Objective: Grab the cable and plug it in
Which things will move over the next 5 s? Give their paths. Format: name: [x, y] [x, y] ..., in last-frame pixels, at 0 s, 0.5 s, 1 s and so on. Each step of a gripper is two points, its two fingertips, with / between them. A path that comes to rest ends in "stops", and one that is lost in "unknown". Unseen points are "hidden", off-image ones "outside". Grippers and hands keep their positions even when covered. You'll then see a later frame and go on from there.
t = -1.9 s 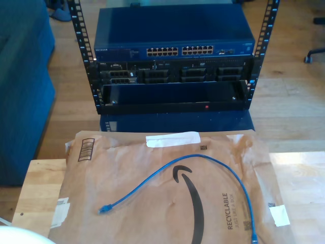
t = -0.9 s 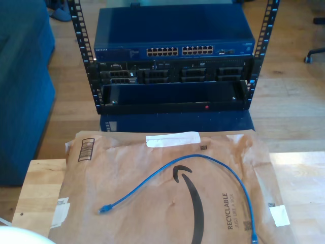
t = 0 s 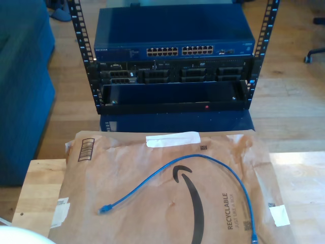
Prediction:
blue ethernet cable: [196, 156] [196, 156] [196, 156] [196, 156] [196, 156] [196, 156] [196, 156] [196, 156] [196, 156] [204, 157] [236, 163]
robot's left gripper: outside outside outside outside outside [13, 220]/[21, 192] [68, 217]/[72, 190] [70, 219]/[73, 191] [70, 221]/[73, 192] [69, 220]/[72, 191] [80, 159]/[84, 130]
robot's right gripper: outside outside outside outside outside [218, 154]/[231, 184] [158, 168]/[169, 195] [130, 182]/[143, 208] [124, 188]/[137, 210] [127, 195]/[128, 197] [188, 141]/[188, 143]

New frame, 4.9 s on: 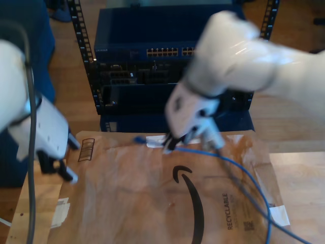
blue ethernet cable: [234, 163] [246, 165] [236, 155] [232, 156] [231, 157] [231, 159] [227, 160] stops
robot's left gripper: [73, 177]/[75, 148] [136, 112]/[140, 86] [160, 85]/[165, 63] [168, 86]/[172, 64] [172, 85]/[175, 68] [173, 83]/[175, 69] [174, 82]/[176, 71] [170, 82]/[172, 72] [170, 84]/[172, 74] [166, 90]/[169, 79] [159, 84]/[161, 74]
robot's right gripper: [166, 147]/[167, 150] [209, 131]/[210, 134] [207, 96]/[207, 99] [205, 99]/[205, 101] [201, 102]/[201, 104] [200, 103]/[201, 106] [195, 106]/[196, 108] stops

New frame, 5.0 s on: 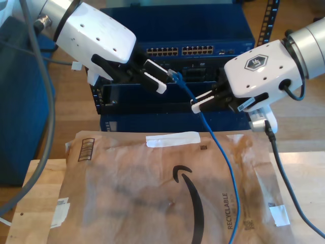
blue ethernet cable: [227, 160] [225, 161] [223, 162] [223, 162] [224, 162] [219, 163] [212, 152] [212, 153] [204, 148] [206, 144] [208, 139]
robot's left gripper: [159, 84]/[161, 74] [160, 85]/[162, 75] [161, 83]/[162, 76] [163, 81]/[164, 75] [162, 79]/[163, 76] [159, 95]/[160, 93] [132, 77]/[133, 76] [123, 78]/[126, 78] [111, 69]/[114, 70] [105, 57]/[109, 57] [106, 59]/[109, 59]
robot's right gripper: [196, 105]/[196, 108] [190, 109]/[190, 112] [190, 111]/[190, 113] [189, 112]/[190, 114] [190, 111]/[190, 114] [197, 85]/[202, 115] [205, 32]/[206, 81] [155, 53]/[159, 104] [140, 48]/[143, 100] [123, 52]/[127, 104] [125, 53]/[127, 93]

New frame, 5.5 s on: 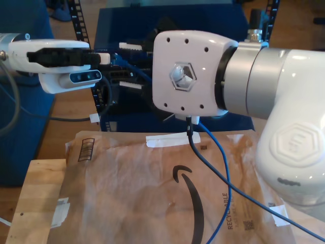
blue ethernet cable: [211, 135] [211, 136] [211, 136] [221, 133] [224, 131] [261, 126] [302, 129] [304, 138] [295, 142] [286, 145] [283, 147]
robot's left gripper: [107, 60]/[111, 60] [111, 62]/[115, 62] [110, 62]/[114, 62] [110, 61]/[114, 61] [90, 52]/[117, 50] [58, 94]/[66, 80] outside outside outside outside outside
robot's right gripper: [125, 52]/[126, 82] [124, 54]/[125, 79] [123, 57]/[124, 78] [123, 60]/[124, 75] [122, 64]/[122, 71] [161, 45]/[161, 52] [245, 43]/[244, 48] [242, 58]/[242, 63] [229, 68]/[230, 72] [215, 73]/[216, 77] [213, 78]/[213, 82]

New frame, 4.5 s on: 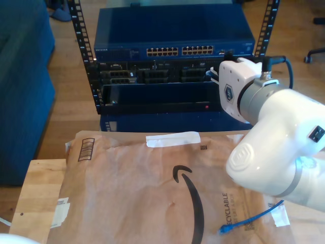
blue ethernet cable: [286, 145] [283, 147] [283, 150] [282, 154] [264, 151] [262, 150] [253, 142] [255, 141] [256, 139] [255, 135] [254, 132]
robot's right gripper: [215, 73]/[216, 77] [213, 78]/[213, 82] [210, 84]/[211, 89] [198, 92]/[199, 96] [180, 90]/[182, 94] [172, 95]/[173, 99] [171, 74]/[172, 78] [169, 73]/[170, 77] [184, 72]/[184, 76] [199, 51]/[198, 55] [211, 61]/[210, 64]

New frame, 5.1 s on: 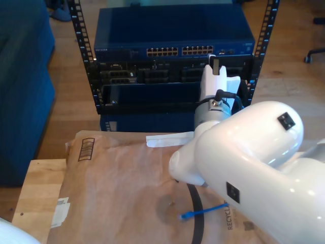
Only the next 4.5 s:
blue ethernet cable: [254, 131] [261, 128] [266, 125] [267, 124] [266, 123] [265, 124] [263, 124] stops
robot's right gripper: [211, 60]/[210, 63] [218, 58]/[217, 61] [219, 55]/[218, 58] [217, 54]/[216, 57] [215, 54]/[214, 57] stops

